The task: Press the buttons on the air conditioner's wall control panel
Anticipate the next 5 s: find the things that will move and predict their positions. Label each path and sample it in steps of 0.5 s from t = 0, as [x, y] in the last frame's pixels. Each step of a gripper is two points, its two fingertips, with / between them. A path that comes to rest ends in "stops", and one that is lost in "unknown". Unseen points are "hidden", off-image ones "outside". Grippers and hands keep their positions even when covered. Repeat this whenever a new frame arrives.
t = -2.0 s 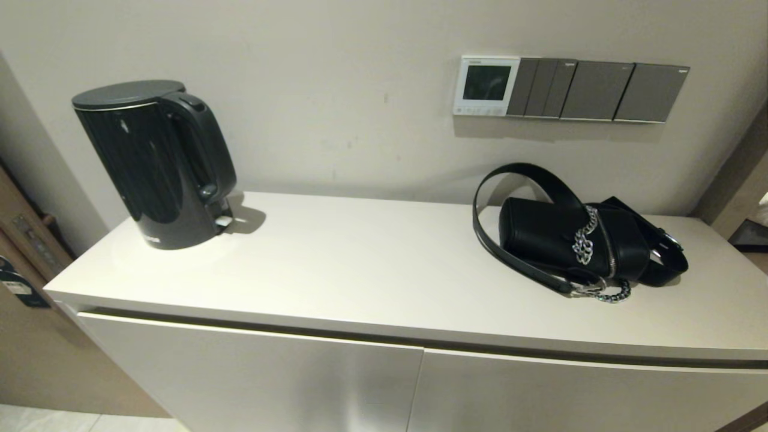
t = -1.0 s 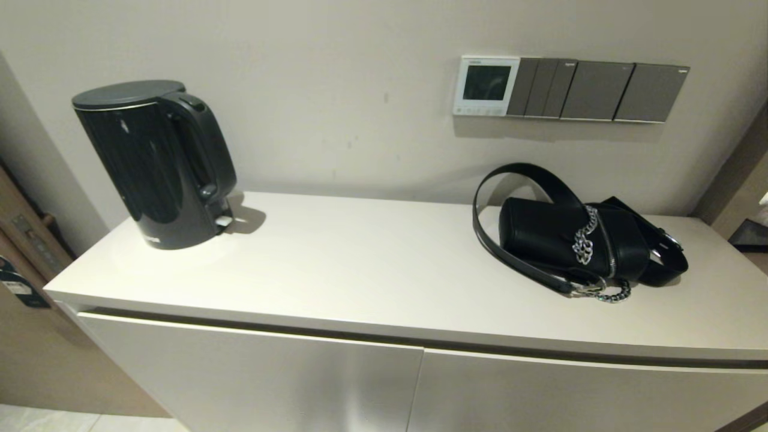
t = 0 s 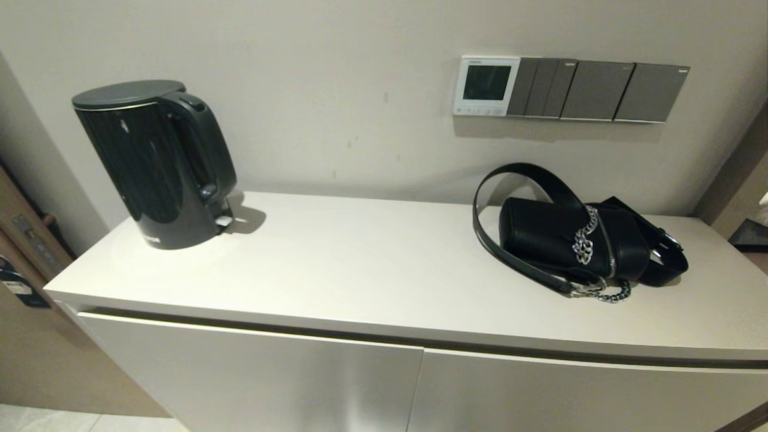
robot's right gripper: outside outside [716, 119]/[719, 119] [611, 84]/[613, 85] [542, 98]/[544, 98] [517, 109]/[520, 110] [504, 107]/[506, 107] [498, 106]/[500, 106] stops

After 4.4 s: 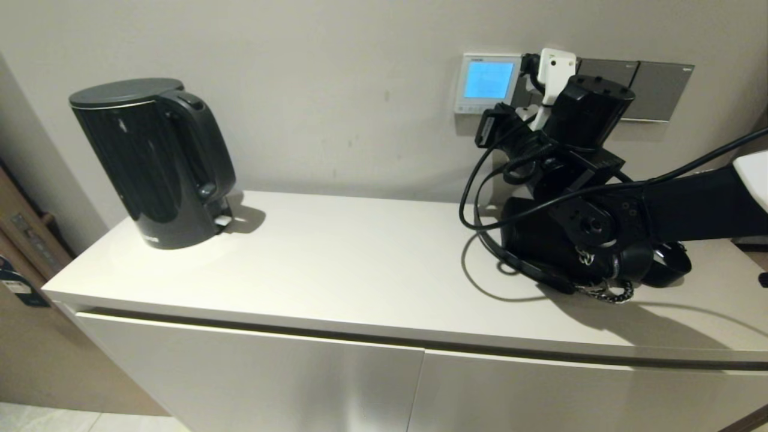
robot's right gripper: [499, 102]/[501, 102] [497, 108]/[499, 108] [497, 110]/[499, 110] [499, 105]/[501, 105] [500, 107]/[502, 107] [499, 109]/[501, 109] [498, 109]/[500, 109] [492, 102]/[494, 102] [481, 101]/[483, 101] [477, 105]/[480, 105] [475, 107]/[477, 107]

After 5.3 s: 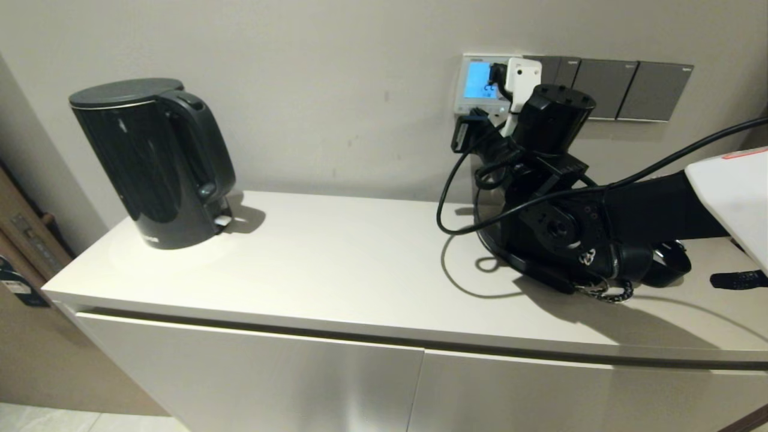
robot's right gripper: [474, 108]/[476, 108] [473, 108]/[475, 108] [474, 105]/[476, 105] [470, 111]/[472, 111] [472, 107]/[474, 107] [480, 99]/[481, 99] [563, 76]/[566, 76] outside outside outside outside

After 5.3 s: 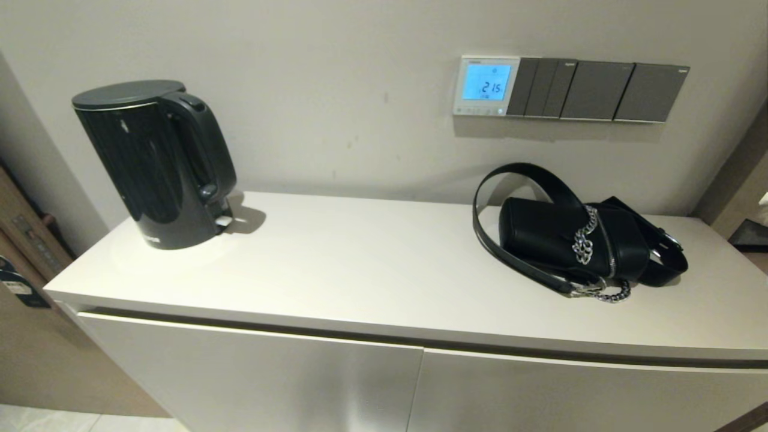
robot's right gripper: outside outside outside outside outside outside outside outside [762, 98]/[765, 98] [642, 80]/[645, 81] [549, 82]/[551, 83]

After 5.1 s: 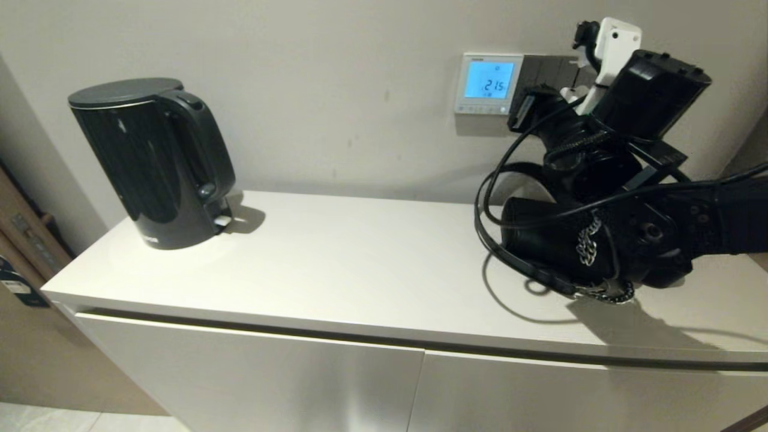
robot's right gripper: [539, 84]/[542, 84] [504, 98]/[506, 98] [503, 103]/[505, 103] [501, 105]/[503, 106] [500, 107]/[502, 107] [502, 105]/[505, 105] [516, 90]/[518, 90] [570, 44]/[572, 45] outside outside outside

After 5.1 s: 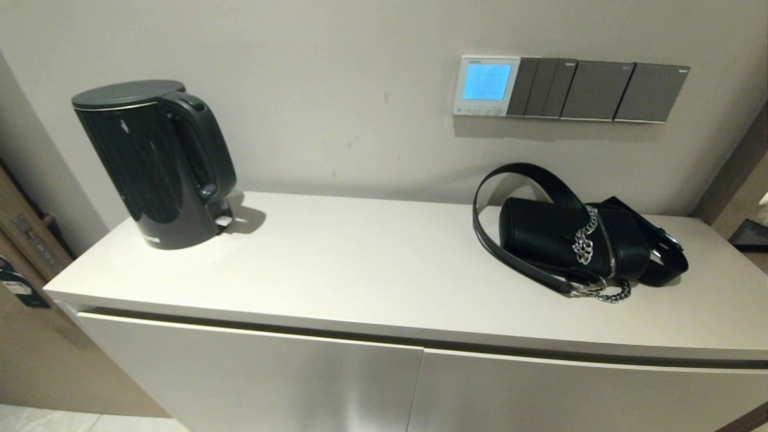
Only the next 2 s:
robot's right gripper: outside outside [756, 431]/[759, 431] outside outside

